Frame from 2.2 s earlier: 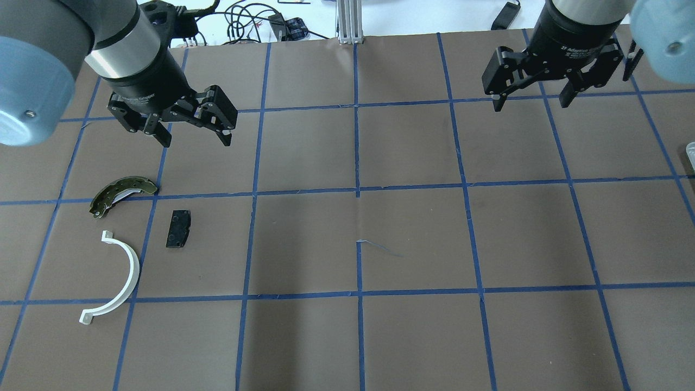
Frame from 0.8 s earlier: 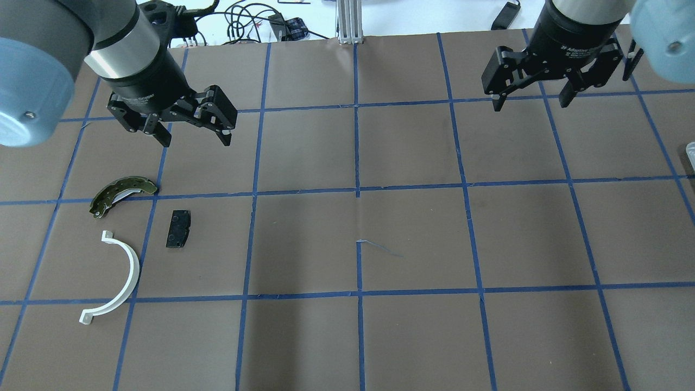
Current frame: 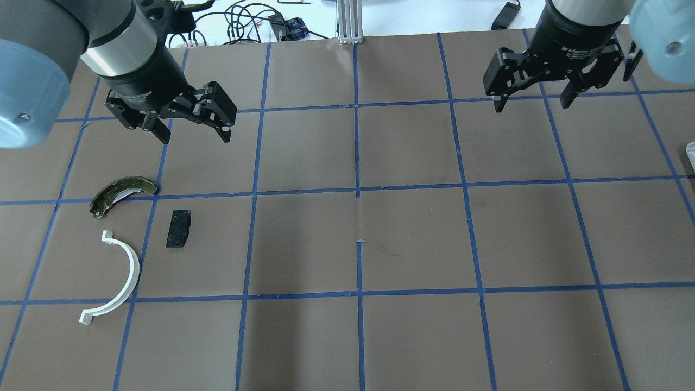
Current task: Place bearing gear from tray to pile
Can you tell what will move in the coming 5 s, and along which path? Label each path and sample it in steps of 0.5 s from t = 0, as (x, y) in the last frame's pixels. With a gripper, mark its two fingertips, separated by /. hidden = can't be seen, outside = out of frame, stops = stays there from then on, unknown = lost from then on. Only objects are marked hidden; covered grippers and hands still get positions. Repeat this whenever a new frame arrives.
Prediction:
robot's right gripper: (500, 107)/(561, 103) (546, 110)/(608, 101) (646, 114)/outside outside outside outside outside outside outside outside outside

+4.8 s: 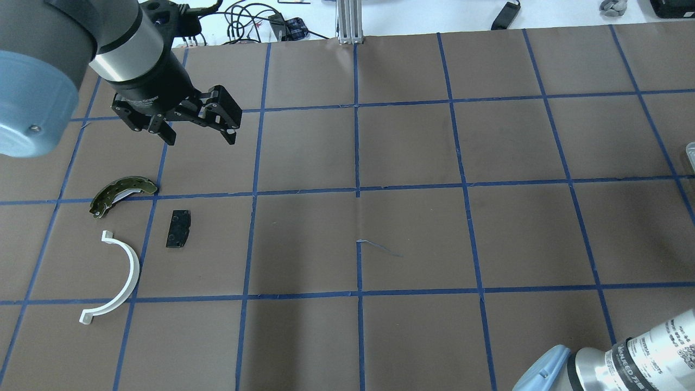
small black bearing gear: hidden hidden hidden hidden (606, 130) (491, 145) (394, 179) (353, 198) (343, 210) stops
robot's left gripper: (176, 141)/(231, 140) (176, 141)/(231, 140) (176, 141)/(231, 140) (175, 141)/(230, 140) (172, 141)/(227, 140) (171, 141)/(226, 139) (171, 141)/(226, 139) (170, 141)/(226, 139) (171, 141)/(226, 139) (195, 143)/(245, 141) (266, 163)/(310, 159)
robot's right gripper: outside outside outside outside (621, 132)/(633, 130) (486, 148)/(498, 147) (390, 182)/(401, 184) (347, 202)/(357, 204) (339, 192)/(371, 197) (434, 151)/(476, 152) (563, 137)/(609, 131)

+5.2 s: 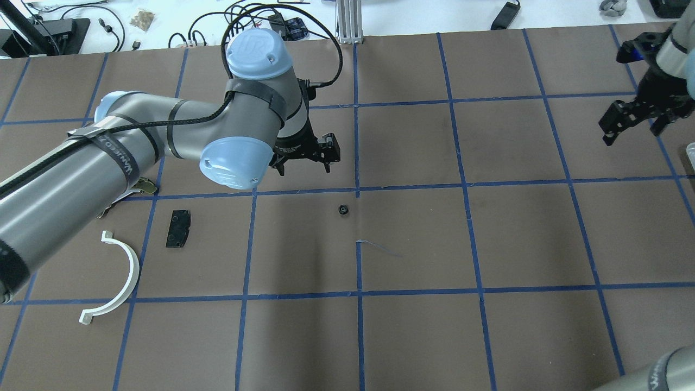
small black bearing gear: (343, 210) (343, 210) (343, 210) (343, 210) (343, 210) (343, 210) (342, 208) (334, 200) (289, 185) (235, 183) (190, 194)
small black bearing gear: hidden hidden hidden hidden hidden hidden hidden hidden (592, 139) (543, 152) (446, 177)
robot's left gripper: (284, 171)/(326, 168) (314, 191)/(353, 188) (323, 206)/(360, 203) (327, 206)/(360, 204) (330, 208)/(355, 207) (330, 211)/(354, 210) (336, 210)/(348, 209) (334, 203)/(346, 202) (290, 186)/(303, 186) (218, 181)/(230, 182) (162, 194)/(174, 195)
robot's right gripper: (609, 141)/(655, 132) outside outside outside outside outside outside outside (646, 137)/(658, 135) (524, 151)/(536, 150) (416, 171)/(427, 172)

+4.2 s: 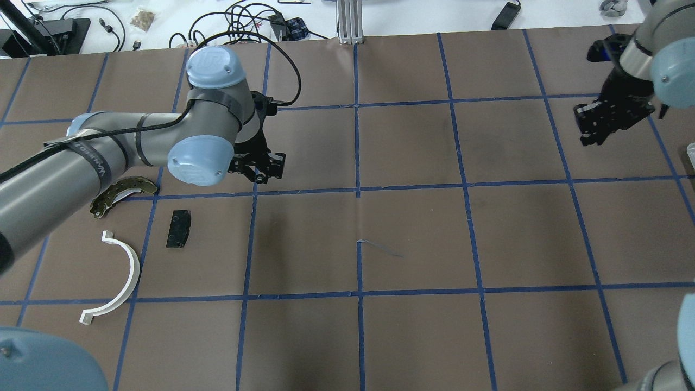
small black bearing gear: (258, 178) (213, 189) (167, 199) (148, 208) (153, 216) (153, 217) (153, 217) (153, 217) hidden hidden hidden
small black bearing gear: (592, 139) (495, 164) (398, 189) (348, 208) (339, 221) (338, 223) (338, 223) (338, 223) (338, 223) (337, 222) (333, 218)
robot's left gripper: (254, 180)/(266, 182) (186, 187)/(198, 189) (150, 200)/(162, 201) (143, 211)/(157, 211) (133, 206)/(169, 207) (173, 191)/(210, 193) (246, 181)/(285, 179) (305, 197)/(344, 196) (316, 217)/(354, 218) (318, 221)/(352, 221) (329, 222)/(342, 221)
robot's right gripper: (585, 142)/(597, 141) (466, 158)/(478, 159) (377, 190)/(388, 190) (339, 212)/(350, 213) (332, 220)/(351, 220) (360, 189)/(403, 186) (470, 135)/(520, 128) (497, 99)/(560, 93) (485, 107)/(546, 99) (476, 112)/(535, 105) (475, 116)/(532, 108)

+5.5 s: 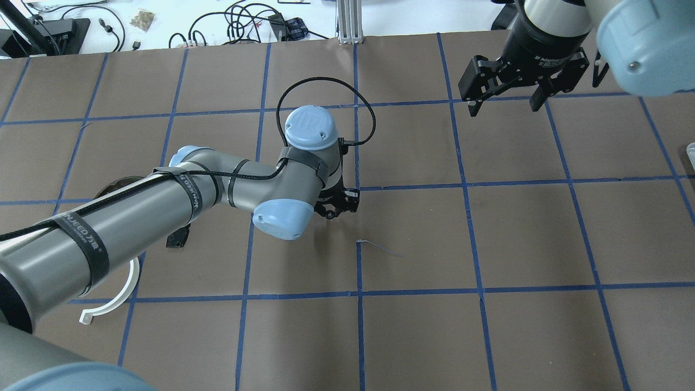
small black bearing gear: (329, 215) (262, 209) (195, 203) (155, 214) (148, 227) (150, 233) stops
robot's left gripper: (323, 214)/(336, 214) (260, 192)/(272, 193) (187, 192)/(198, 194) (148, 217)/(159, 218) (145, 229)/(157, 230) (135, 225)/(164, 228) (140, 197)/(180, 200) (166, 152)/(217, 155) (184, 140)/(237, 142) (185, 138)/(240, 139) (186, 136)/(241, 136)
robot's right gripper: (473, 111)/(530, 107) (475, 108)/(533, 105) (486, 110)/(545, 106) (495, 112)/(555, 106) stops

